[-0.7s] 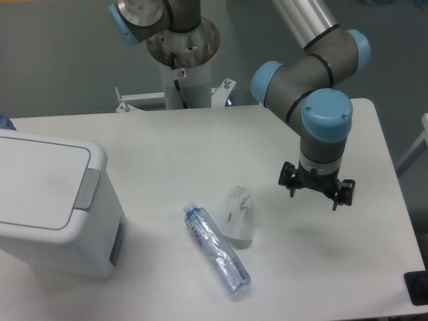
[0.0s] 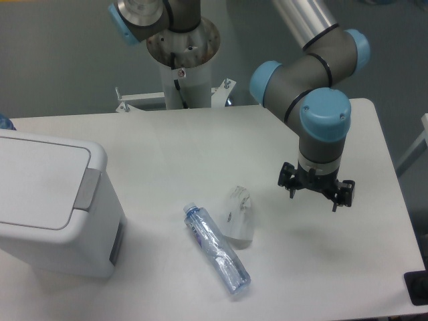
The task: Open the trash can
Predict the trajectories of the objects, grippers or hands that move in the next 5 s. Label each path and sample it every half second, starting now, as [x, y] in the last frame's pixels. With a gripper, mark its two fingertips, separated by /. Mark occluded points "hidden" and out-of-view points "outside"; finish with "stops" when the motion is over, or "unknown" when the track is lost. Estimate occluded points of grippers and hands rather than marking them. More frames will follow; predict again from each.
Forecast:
gripper: [331, 212]/[292, 200] [316, 228]/[273, 222] [277, 233]/[230, 229] [206, 218]/[152, 207] [139, 217]/[86, 202] [134, 216]/[82, 201] [138, 218]/[87, 204] [133, 218]/[83, 204] stops

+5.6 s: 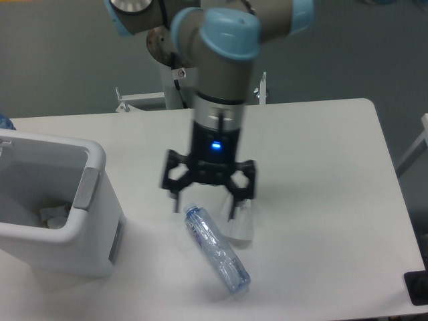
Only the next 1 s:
gripper: [226, 225]/[175, 220] [308, 225]/[262, 221] [326, 217]/[282, 211]

